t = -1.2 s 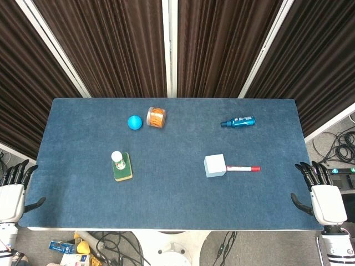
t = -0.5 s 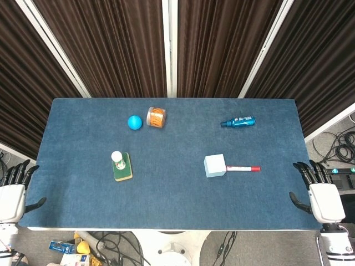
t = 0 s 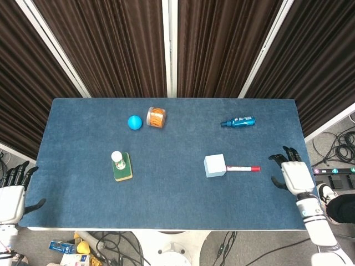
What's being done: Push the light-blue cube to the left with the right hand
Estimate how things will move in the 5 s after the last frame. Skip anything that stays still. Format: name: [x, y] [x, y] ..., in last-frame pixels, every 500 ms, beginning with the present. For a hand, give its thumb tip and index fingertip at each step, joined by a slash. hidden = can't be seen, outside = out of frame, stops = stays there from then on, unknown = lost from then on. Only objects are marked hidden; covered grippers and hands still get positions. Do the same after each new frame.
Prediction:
light-blue cube: [215, 166] [215, 166] [215, 166] [215, 166] [215, 166] [211, 166] [195, 169] [178, 174] [170, 175] [152, 174] [145, 170]
white marker with red cap: [243, 168] [243, 168] [243, 168] [242, 168] [245, 167] [243, 165] [220, 165] [204, 169] [196, 174] [177, 176] [169, 172]
right robot hand: [272, 177]/[269, 158] [256, 173]/[252, 162] [248, 172]/[246, 164] [245, 171]/[244, 164] [249, 170]/[247, 163] [247, 168]/[245, 161] [224, 168]/[220, 161] [209, 171]/[204, 164] [201, 176]/[196, 169] [182, 178]/[177, 171] [175, 174]/[170, 166]

